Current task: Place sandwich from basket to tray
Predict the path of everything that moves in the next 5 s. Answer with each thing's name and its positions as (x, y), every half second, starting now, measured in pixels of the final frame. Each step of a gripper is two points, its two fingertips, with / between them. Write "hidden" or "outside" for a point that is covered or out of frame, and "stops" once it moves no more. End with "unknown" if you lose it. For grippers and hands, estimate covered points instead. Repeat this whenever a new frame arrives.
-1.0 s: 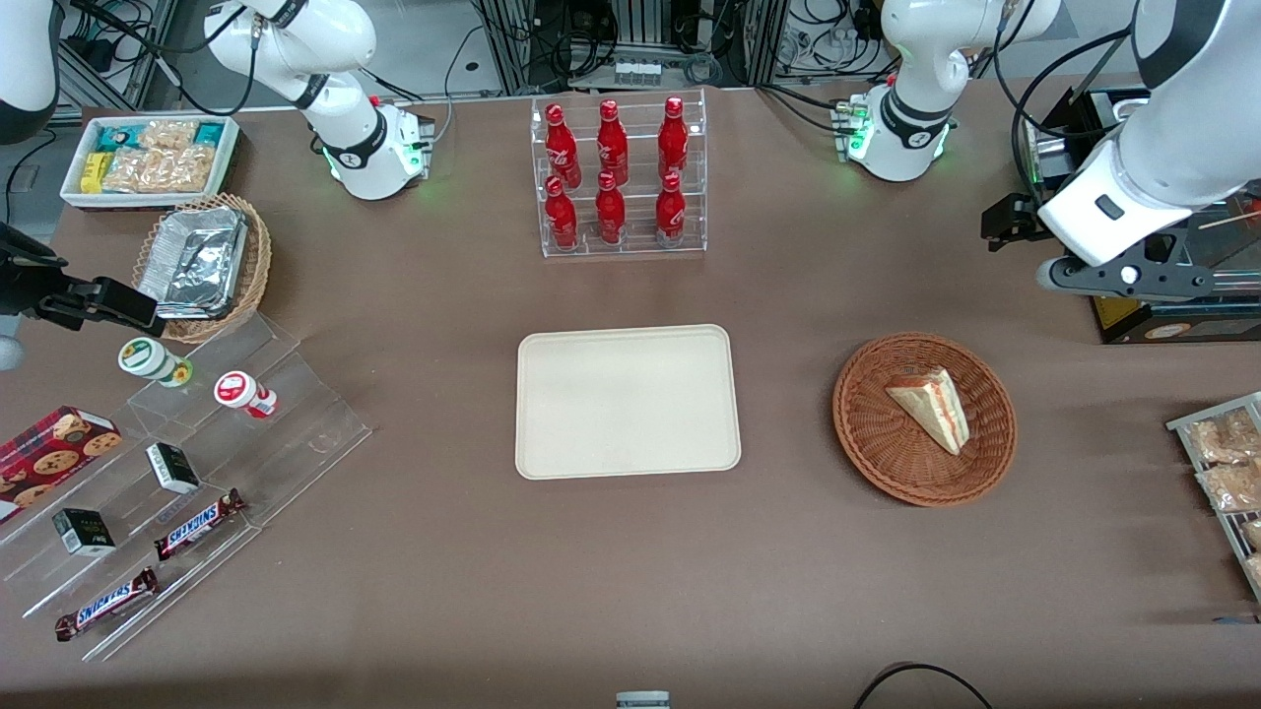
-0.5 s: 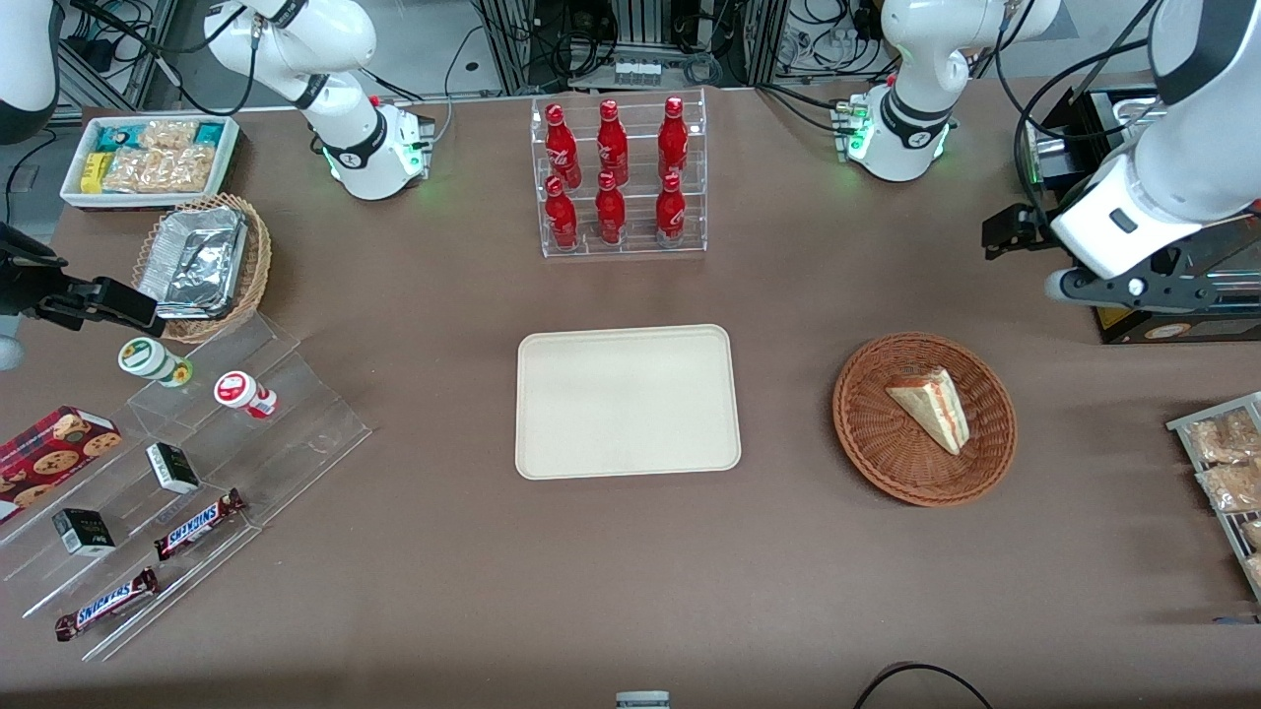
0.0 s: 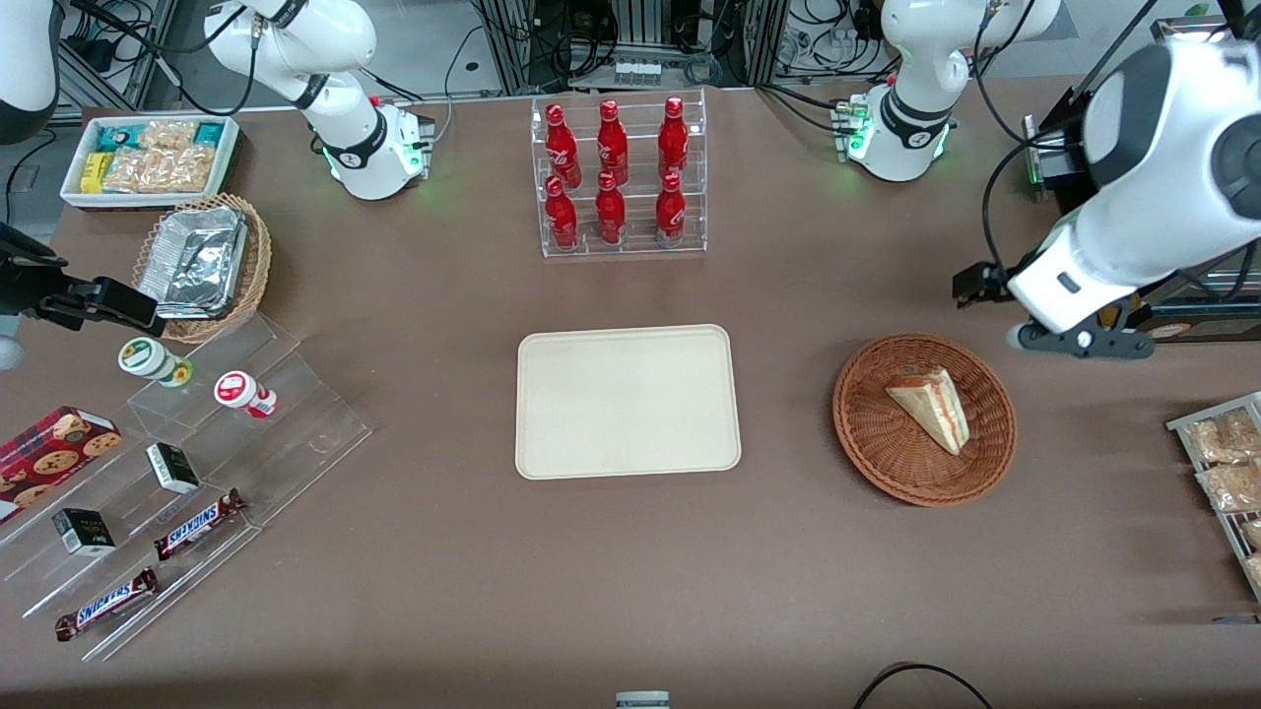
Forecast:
triangular sandwich: (932, 408) (932, 408) (932, 408) (932, 408) (932, 409) (932, 410) (932, 412) (879, 410) (778, 406) (685, 399) (641, 395)
gripper: (962, 303)/(1034, 309) (933, 350)/(996, 355) (929, 376)/(986, 372) (933, 408)/(968, 372) (925, 411)/(958, 374) (915, 408)/(946, 373) (924, 400)/(938, 388) (882, 389)/(891, 385) (776, 364)/(785, 362) (681, 363)/(691, 362) (631, 361)/(640, 360)

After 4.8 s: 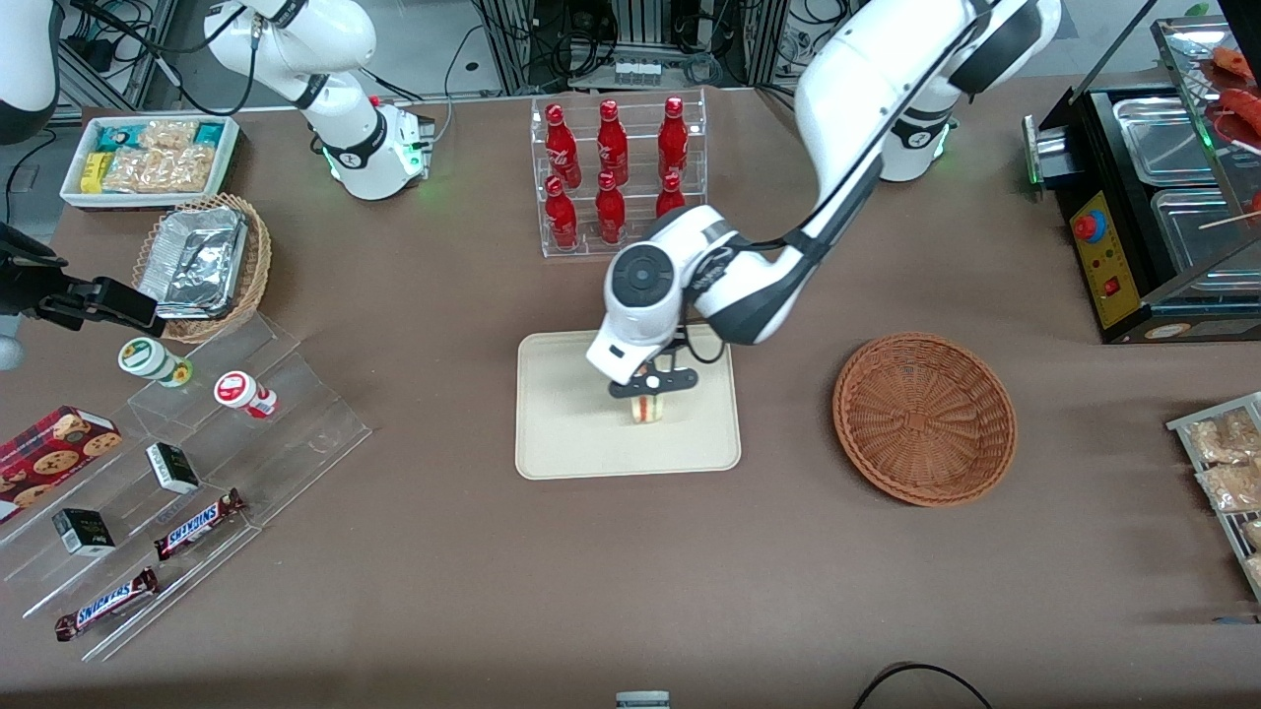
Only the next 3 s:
gripper: (641, 358)/(649, 357) (631, 367)/(639, 366) (625, 372)/(643, 367) (604, 378)/(656, 364) (605, 373)/(663, 362) (678, 385)/(742, 382) (805, 372)/(874, 383)

